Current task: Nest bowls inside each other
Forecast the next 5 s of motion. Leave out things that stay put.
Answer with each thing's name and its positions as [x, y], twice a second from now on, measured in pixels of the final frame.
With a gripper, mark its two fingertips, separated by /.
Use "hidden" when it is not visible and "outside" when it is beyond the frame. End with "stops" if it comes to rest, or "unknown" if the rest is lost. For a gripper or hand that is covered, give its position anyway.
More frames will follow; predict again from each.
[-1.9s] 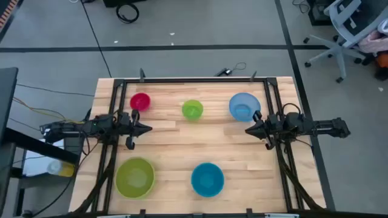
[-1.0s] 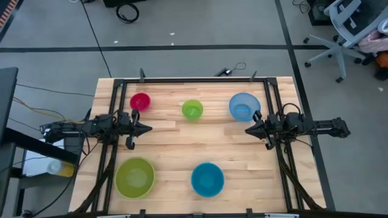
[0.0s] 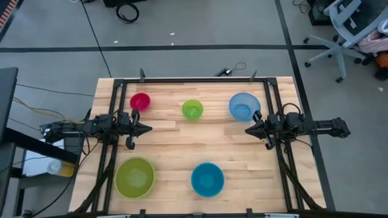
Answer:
translucent light blue bowl: [244, 107] [244, 107] [244, 107] [244, 107] [244, 107] [244, 107] [234, 104] [222, 101] [210, 99] [200, 102] [184, 113]
robot's left gripper: [152, 129]/[152, 129] [151, 124]/[151, 124] [127, 109]/[127, 109] [138, 102]/[138, 102] [151, 113]/[151, 113] [157, 121]/[157, 122] [157, 114]/[159, 116] [160, 111]/[162, 112] [175, 95]/[178, 99] [183, 89]/[187, 93] [176, 98]/[176, 99]
robot's right gripper: [246, 132]/[245, 130] [246, 131]/[245, 130] [247, 118]/[246, 117] [242, 108]/[242, 108] [249, 101]/[250, 101] [256, 100]/[262, 100] [256, 109]/[262, 108] [243, 104]/[244, 104] [223, 93]/[223, 92] [211, 94]/[211, 93] [202, 99]/[205, 97]

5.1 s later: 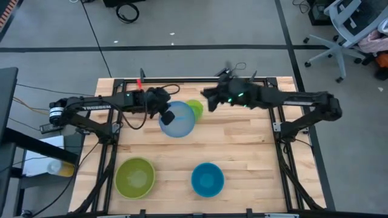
translucent light blue bowl: [177, 119] [140, 162] [135, 176] stops
teal bowl: [207, 180] [207, 180] [207, 180] [207, 180] [208, 179] [209, 177] [209, 175] [202, 161] [189, 142] [175, 125] [141, 153]
robot's left gripper: [171, 105]/[171, 105] [144, 147]/[144, 147] [136, 158]/[137, 163] [139, 134]/[142, 143] [163, 121]/[165, 128] [167, 123]/[170, 130] [167, 124]/[169, 131] [171, 120]/[174, 126] [182, 109]/[185, 115] [171, 115]/[171, 115] [135, 145]/[135, 145]
robot's right gripper: [201, 93]/[204, 90] [221, 80]/[225, 77] [214, 89]/[217, 86] [209, 96]/[213, 94] [216, 142]/[218, 138] [212, 166]/[212, 162] [212, 168]/[212, 165] [204, 129]/[204, 129] [200, 111]/[201, 110] [187, 116]/[190, 111] [194, 102]/[199, 97]

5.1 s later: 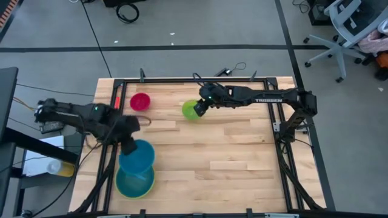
teal bowl: [136, 157] [133, 176] stops
small lime green bowl: [192, 110] [192, 110] [193, 110] [193, 113] [184, 110] [179, 110] [167, 120] [134, 170] [134, 178] stops
robot's left gripper: [134, 148]/[134, 148] [131, 161]/[131, 164] [131, 159]/[134, 167] [146, 130]/[151, 135] [167, 99]/[172, 104] [171, 101]/[176, 104] [162, 113]/[162, 113] [136, 161]/[136, 161] [131, 161]/[133, 168] [130, 117]/[138, 121] [129, 97]/[137, 98]
robot's right gripper: [197, 103]/[202, 98] [202, 108]/[207, 105] [198, 109]/[203, 108] [199, 113]/[199, 112] [188, 103]/[188, 103] [185, 103]/[186, 102] [179, 101]/[180, 99] [195, 91]/[197, 88] [193, 90]/[196, 87] [195, 86]/[198, 84] [196, 92]/[199, 90]

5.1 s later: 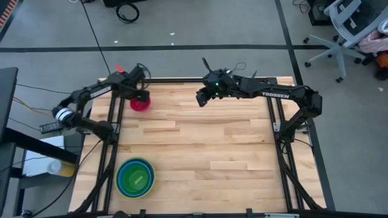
small pink bowl: [140, 102] [143, 103] [146, 107] [133, 148] [131, 174] [133, 178] stops
robot's left gripper: [131, 98]/[138, 99] [132, 102]/[137, 103] [138, 104]/[139, 104] [131, 138]/[131, 139] [132, 164]/[132, 165] [136, 164]/[136, 172] [159, 133]/[160, 140] [165, 129]/[165, 129] [157, 127]/[157, 127] [152, 125]/[152, 125] [150, 129]/[150, 129]
robot's right gripper: [197, 93]/[199, 91] [197, 98]/[199, 96] [197, 97]/[200, 95] [201, 99]/[204, 97] [203, 95]/[205, 93] [203, 97]/[205, 95] [209, 89]/[210, 88] [222, 119]/[222, 119] [241, 122]/[241, 122] [241, 125]/[241, 125] [244, 124]/[244, 124]

